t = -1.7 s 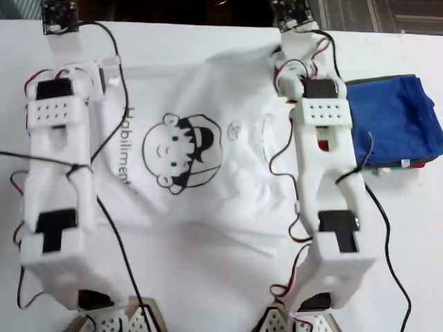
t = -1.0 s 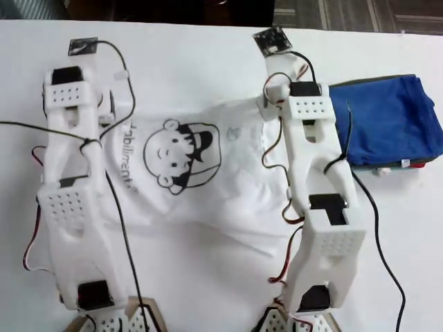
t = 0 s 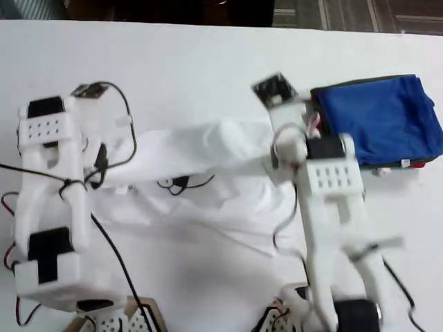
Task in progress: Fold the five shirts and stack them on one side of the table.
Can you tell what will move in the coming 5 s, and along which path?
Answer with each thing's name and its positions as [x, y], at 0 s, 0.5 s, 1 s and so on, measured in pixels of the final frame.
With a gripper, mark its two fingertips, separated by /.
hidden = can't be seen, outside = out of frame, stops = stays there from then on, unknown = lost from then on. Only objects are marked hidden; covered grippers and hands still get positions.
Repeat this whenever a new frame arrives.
left gripper: [95, 187]/[89, 186] [99, 200]/[88, 197] [104, 213]/[87, 209] [107, 214]/[84, 211] [104, 182]/[86, 182] [102, 154]/[92, 155] [96, 137]/[89, 138] [90, 131]/[83, 133] [90, 156]/[81, 157] [90, 188]/[78, 188] [88, 201]/[77, 200]
right gripper: [274, 169]/[280, 167] [276, 188]/[283, 186] [279, 207]/[286, 205] [279, 221]/[289, 219] [268, 193]/[277, 191] [256, 161]/[262, 159] [258, 144]/[265, 142] [268, 132]/[275, 130] [265, 132]/[272, 130] [259, 135]/[266, 132] [256, 136]/[263, 133]

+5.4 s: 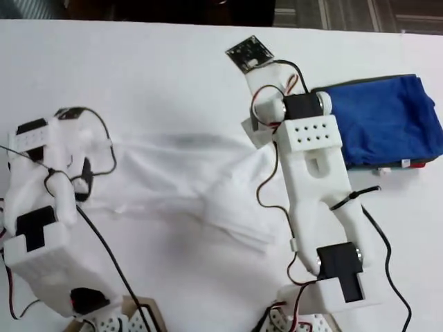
left gripper: [82, 201]/[76, 199] [77, 188]/[71, 187] [89, 192]/[72, 190] [89, 179]/[65, 177] [99, 176]/[75, 174] [116, 188]/[92, 184] stops
right gripper: [256, 136]/[263, 133] [256, 136]/[263, 133] [248, 150]/[255, 147] [237, 178]/[244, 175] [224, 218]/[230, 213] [223, 235]/[228, 231] [231, 231]/[237, 227] [223, 223]/[229, 219] [215, 215]/[221, 211] [213, 197]/[219, 193] [228, 161]/[234, 158]

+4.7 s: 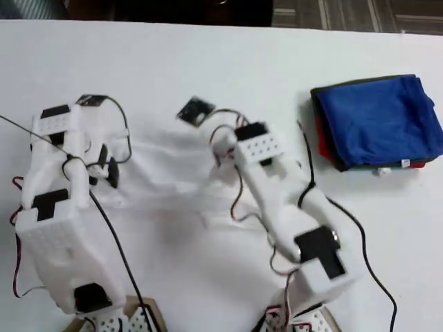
right gripper: [223, 170]/[229, 167] [232, 153]/[239, 150] [212, 222]/[220, 216] [210, 227]/[218, 220] [215, 213]/[220, 209] [223, 217]/[227, 213] [224, 224]/[229, 220] [222, 187]/[227, 183] [214, 153]/[220, 149] [206, 149]/[212, 145] [200, 165]/[205, 161]

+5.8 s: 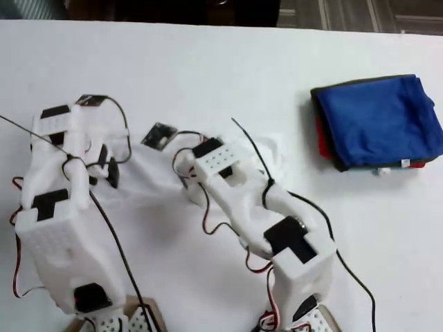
left gripper: [116, 188]/[92, 184] [112, 184]/[89, 180] [120, 167]/[96, 163] [118, 169]/[94, 165] [114, 176]/[89, 172] [109, 184]/[84, 180] [106, 191]/[82, 187] [104, 198]/[80, 195] [98, 195]/[75, 193] [80, 184]/[57, 185] [74, 181]/[51, 183]
right gripper: [189, 191]/[195, 186] [229, 158]/[236, 155] [248, 139]/[255, 136] [248, 133]/[256, 131] [246, 130]/[253, 127] [243, 126]/[251, 123] [253, 145]/[260, 142] [265, 170]/[273, 167] [252, 176]/[260, 173] [196, 196]/[202, 192] [205, 180]/[211, 175]

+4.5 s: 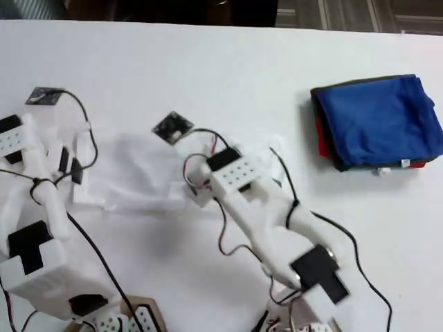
white printed shirt: [179, 173] [179, 173] [179, 173] [179, 173] [164, 174] [141, 176] [134, 175] [158, 169] [172, 168] stops
left gripper: [80, 184]/[57, 185] [74, 181]/[51, 183] [86, 175]/[56, 179] [102, 170]/[58, 171] [89, 173]/[47, 173] [58, 180]/[31, 182] [69, 171]/[54, 173] [150, 151]/[143, 149] [202, 144]/[195, 141] [204, 135]/[193, 132] [203, 137]/[190, 133]
right gripper: [196, 196]/[202, 192] [205, 180]/[211, 175] [266, 194]/[273, 191] [315, 222]/[323, 222] [320, 233]/[327, 235] [315, 236]/[323, 237] [310, 241]/[318, 243] [307, 247]/[314, 249] stops

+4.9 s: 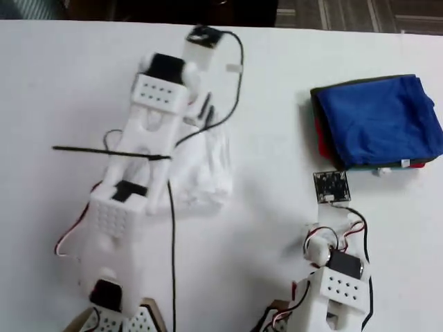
white printed shirt: [174, 166] [174, 166] [174, 166] [174, 166] [174, 166] [173, 165] [171, 165] [170, 166] [168, 167] stops
left gripper: [206, 129]/[191, 124] [192, 169]/[186, 167] [208, 197]/[203, 194] [185, 171]/[179, 168] [162, 144]/[156, 143] [153, 148]/[146, 146] [147, 144]/[141, 142] [142, 139]/[136, 138] [135, 146]/[128, 146] [128, 144]/[121, 144] [121, 136]/[114, 136]
right gripper: [307, 247]/[314, 249] [307, 247]/[314, 249] [316, 246]/[324, 248] [316, 246]/[324, 248] [316, 246]/[324, 248] [315, 243]/[323, 245] [291, 218]/[299, 218] [246, 188]/[253, 185] [216, 192]/[222, 188] [212, 178]/[218, 174] [226, 152]/[233, 149]

